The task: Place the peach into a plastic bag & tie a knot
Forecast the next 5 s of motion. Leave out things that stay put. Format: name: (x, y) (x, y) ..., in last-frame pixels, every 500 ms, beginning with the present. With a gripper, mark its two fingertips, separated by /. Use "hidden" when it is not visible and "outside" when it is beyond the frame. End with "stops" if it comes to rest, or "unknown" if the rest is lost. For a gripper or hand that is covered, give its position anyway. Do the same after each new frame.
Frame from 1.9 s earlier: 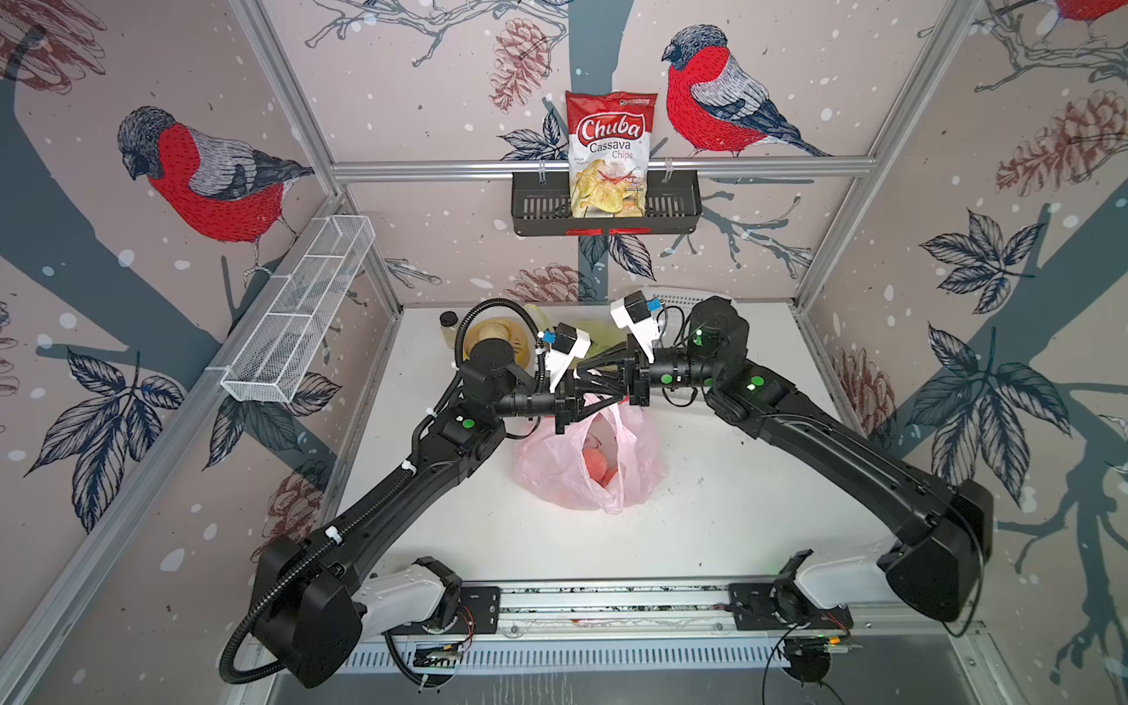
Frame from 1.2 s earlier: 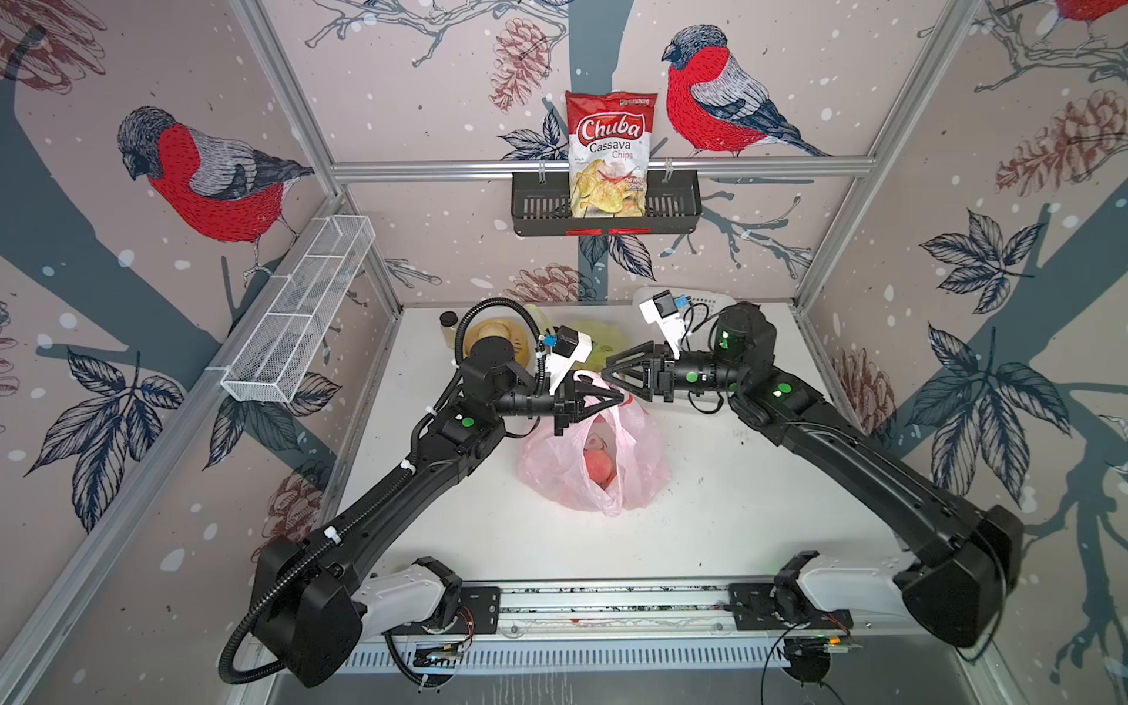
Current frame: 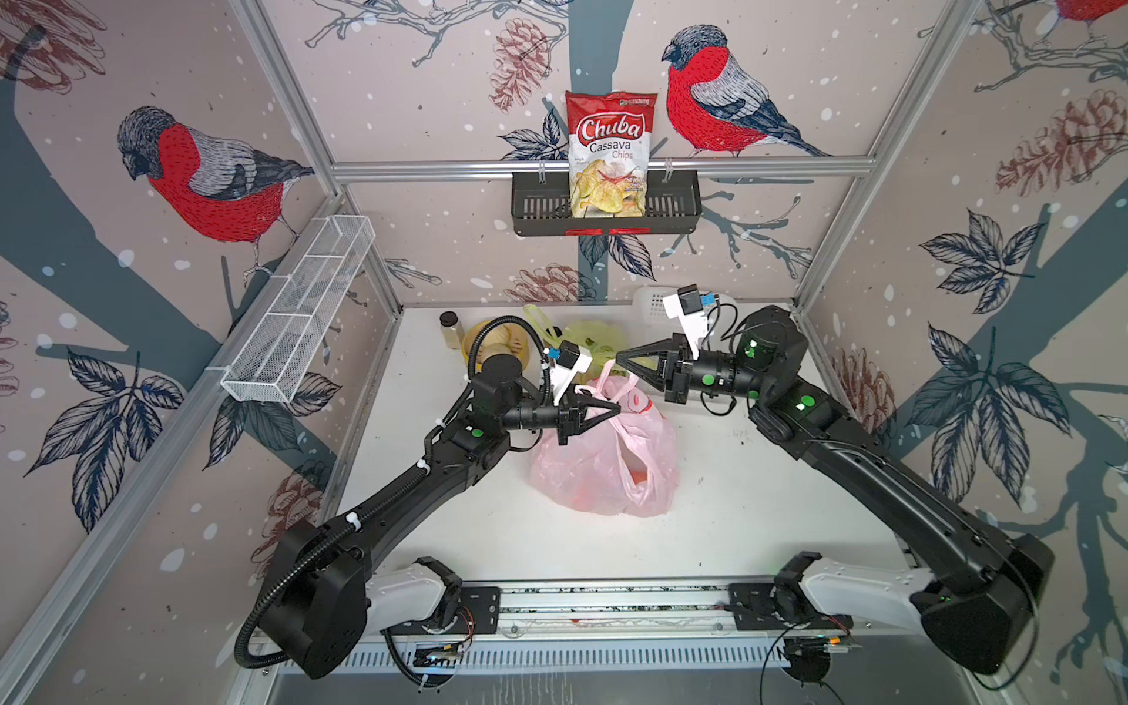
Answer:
robot's right gripper: (617, 358)/(617, 357) (620, 435)/(620, 435) (615, 434)/(615, 434) (622, 424)/(622, 424) (624, 424)/(624, 424) (617, 434)/(618, 434) (611, 440)/(611, 440) (610, 440)/(610, 440) (614, 434)/(626, 420) (623, 416)/(640, 385) (605, 450)/(611, 428)

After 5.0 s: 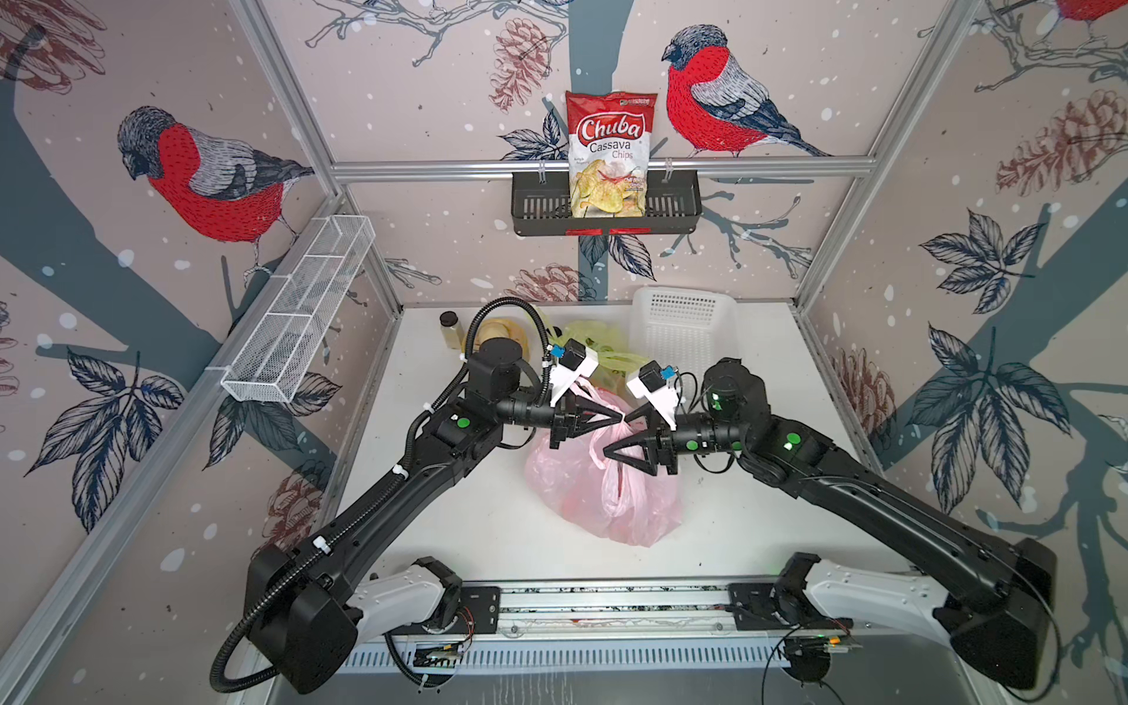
pink plastic bag: (606, 471) (615, 464) (623, 463) (618, 453) (618, 454) (614, 453) (604, 452) (602, 455) (601, 449) (593, 433) (589, 421)
robot's left gripper: (620, 416)/(620, 417) (618, 409)/(620, 418) (607, 412)/(613, 435) (609, 412)/(614, 437) (613, 422)/(617, 439) (608, 416)/(609, 418) (599, 409)/(600, 410) (603, 423)/(604, 425) (615, 433)/(616, 435) (625, 437)/(626, 438) (603, 418)/(613, 440)
robot's right gripper: (605, 450)/(610, 430) (611, 435)/(611, 434) (617, 423)/(617, 423) (607, 409)/(608, 409) (610, 404)/(610, 404) (616, 409)/(616, 408) (617, 415)/(618, 412) (617, 400)/(617, 400) (611, 382)/(611, 381) (594, 379)/(594, 379) (591, 382)/(591, 382)

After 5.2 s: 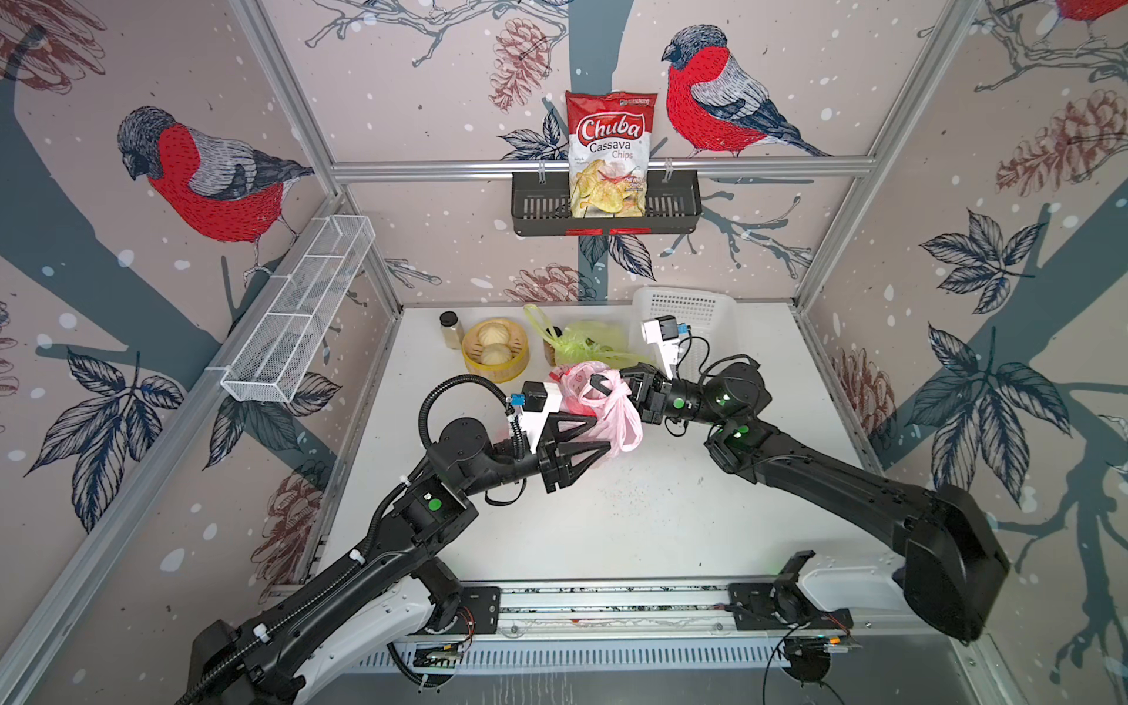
pink plastic bag: (589, 418) (581, 435) (575, 436) (577, 434) (577, 436) (573, 436) (571, 449) (587, 457) stops
peach: hidden (570, 415) (568, 419) (569, 419) (569, 419) (570, 418) (574, 424) (590, 440) hidden hidden hidden
robot's left gripper: (597, 420)/(609, 444) (581, 406)/(589, 424) (578, 391)/(584, 407) (581, 391)/(589, 407) (585, 394)/(593, 409) (587, 395)/(592, 406) (589, 397)/(589, 397) (573, 409)/(574, 409) stops
robot's right gripper: (592, 378)/(592, 378) (591, 377)/(591, 377) (592, 377)/(592, 377) (588, 380)/(588, 380) (586, 381)/(586, 380) (583, 383)/(583, 383) (584, 393)/(584, 393) (598, 425)/(610, 413) (617, 439)/(626, 428) (577, 440)/(590, 439) (566, 437)/(576, 436)

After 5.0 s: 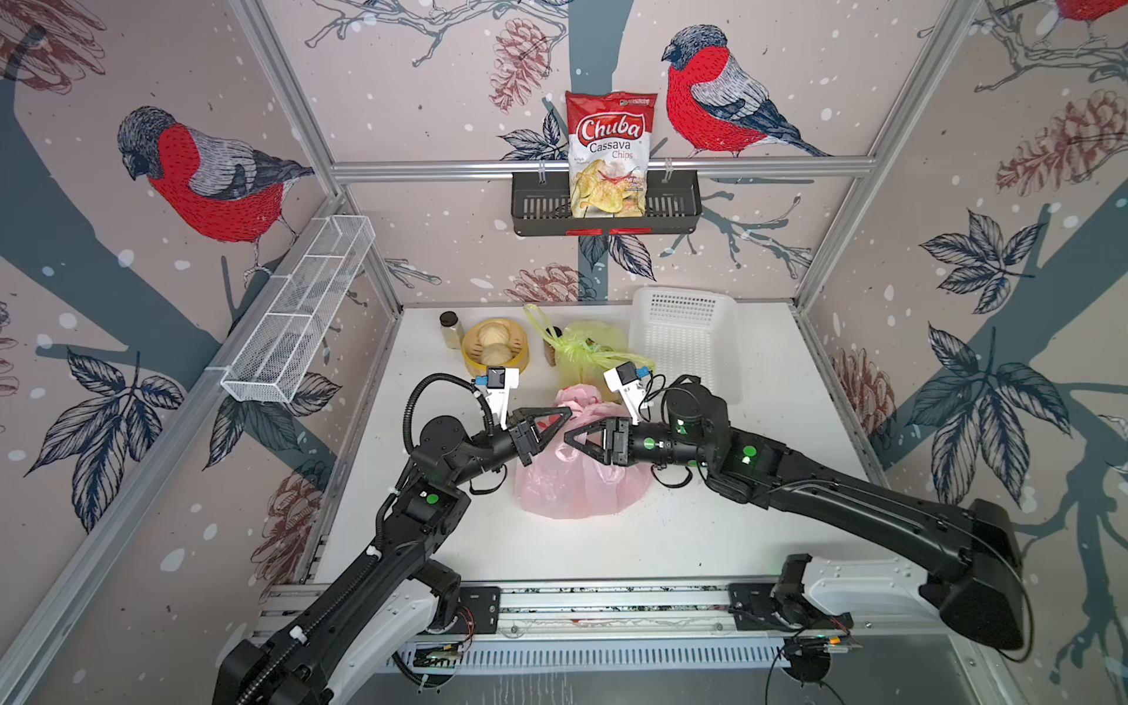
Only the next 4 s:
pink plastic bag: (582, 458) (578, 460) (568, 458) (564, 460) (522, 465) (505, 469) stops
robot's left gripper: (569, 410)/(570, 411) (569, 411)/(570, 412) (562, 394)/(563, 394) (516, 352)/(517, 352) (460, 372)/(507, 365) (417, 400)/(463, 388) (431, 406)/(474, 399) (437, 396)/(479, 393) (438, 395)/(480, 393)
robot's right gripper: (566, 437)/(576, 436) (564, 446)/(576, 446) (571, 447)/(571, 447) (605, 472)/(605, 472) (668, 405)/(703, 414) (769, 378)/(811, 402) (776, 400)/(818, 422) (762, 395)/(804, 410) (761, 388)/(804, 404)

